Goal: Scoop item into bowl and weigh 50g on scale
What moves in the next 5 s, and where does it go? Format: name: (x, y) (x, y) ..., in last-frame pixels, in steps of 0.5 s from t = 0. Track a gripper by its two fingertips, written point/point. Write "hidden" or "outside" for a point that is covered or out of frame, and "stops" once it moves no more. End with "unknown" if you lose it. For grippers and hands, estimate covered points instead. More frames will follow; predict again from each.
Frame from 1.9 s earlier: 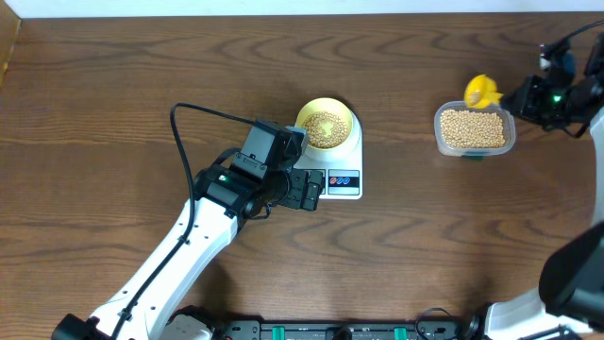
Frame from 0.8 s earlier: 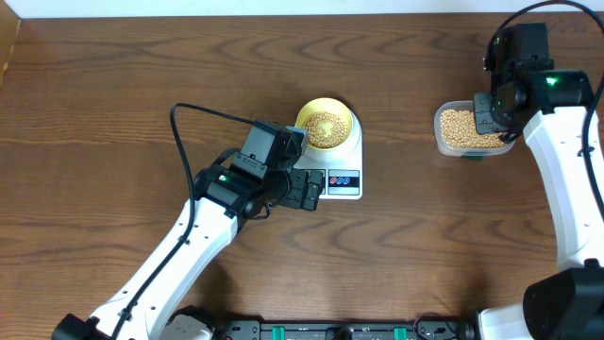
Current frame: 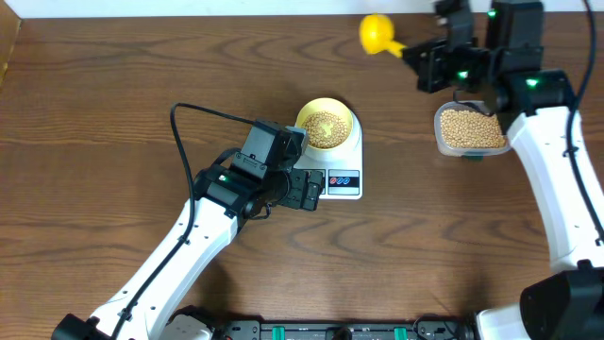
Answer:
yellow measuring scoop: (382, 38) (338, 81) (322, 110) (328, 111) (330, 111) (331, 113) (331, 116) (330, 120) (329, 122) stops
robot's right gripper: (403, 56)/(403, 56) (356, 94)/(356, 94) (344, 115)/(344, 115) (348, 116)/(348, 116) (347, 116)/(347, 116) (346, 118)/(346, 118) (349, 120)/(349, 120) (348, 126)/(348, 126) stops

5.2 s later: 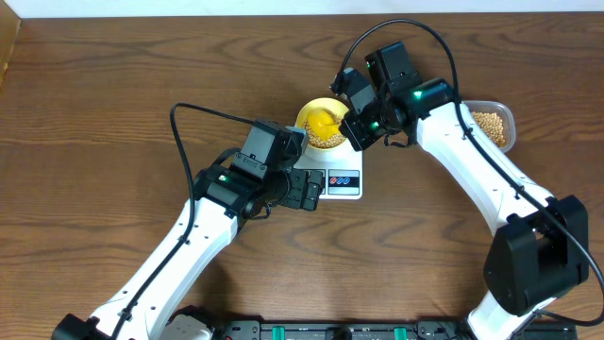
yellow measuring scoop: (326, 124) (323, 127) (331, 116) (353, 89) (392, 59) (437, 64) (482, 97) (508, 110) (507, 113) (470, 93) (386, 61)
robot's right gripper: (344, 129)/(344, 129) (343, 130)/(343, 130) (356, 120)/(356, 120) (375, 103)/(375, 103) (424, 68)/(424, 68) (470, 72)/(470, 72) (507, 105)/(507, 105) (520, 124)/(520, 124) (511, 121)/(511, 121) (468, 79)/(468, 79) (400, 64)/(400, 64)

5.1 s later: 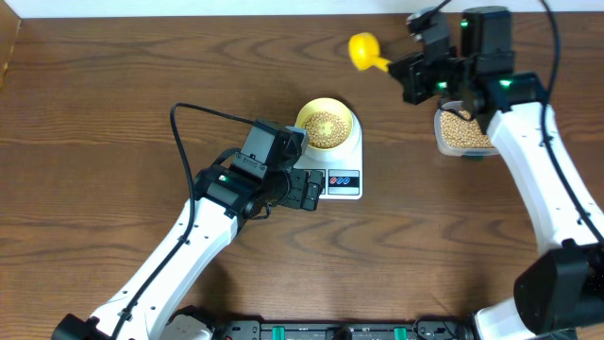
yellow measuring scoop: (369, 55) (333, 86) (325, 105) (330, 114) (329, 119) (325, 122) (319, 123) (322, 121) (325, 119) (330, 105) (346, 82)
robot's right gripper: (388, 70)/(388, 70) (348, 100)/(348, 100) (346, 116)/(346, 116) (349, 118)/(349, 118) (345, 127)/(345, 127) (343, 129)/(343, 129) (339, 132)/(339, 132) (343, 130)/(343, 130) (348, 124)/(348, 124) (362, 111)/(362, 111) (378, 91)/(378, 91)

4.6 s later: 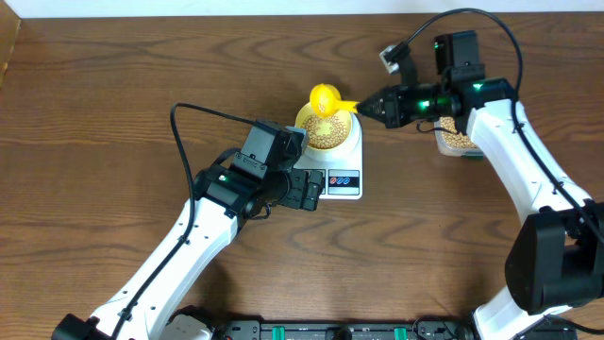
yellow measuring scoop: (331, 102) (349, 77) (404, 62) (448, 65) (470, 97) (494, 118) (489, 119) (482, 121) (493, 127) (488, 138) (487, 140)
robot's right gripper: (361, 107)/(361, 107) (382, 85)/(382, 85) (427, 65)/(427, 65) (476, 86)/(476, 86) (499, 109)/(499, 109) (510, 130)/(510, 130) (495, 123)/(495, 123) (486, 127)/(486, 127) (504, 134)/(504, 134) (483, 136)/(521, 159) (509, 145)/(557, 168)

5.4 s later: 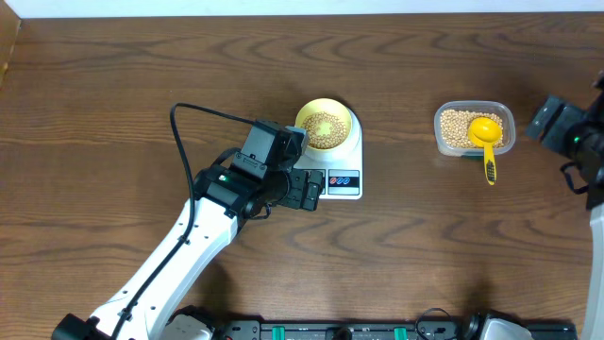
robot's right gripper: (541, 109)/(596, 135) (575, 87)/outside (553, 127)/outside (526, 145)/(582, 169) (526, 145)/(581, 169) (526, 145)/(582, 169) (519, 150)/(581, 169) (508, 149)/(571, 164) (502, 118)/(564, 129) (478, 135)/(536, 138) (464, 162)/(520, 161)

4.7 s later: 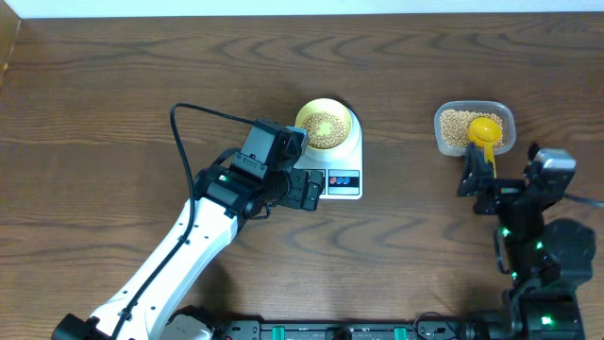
robot's right gripper: (469, 146)/(526, 147) (462, 169)/(517, 167) (464, 177)/(519, 174) (463, 178)/(519, 177) (462, 179)/(520, 177) (455, 186)/(510, 185) (452, 190)/(506, 188) stops

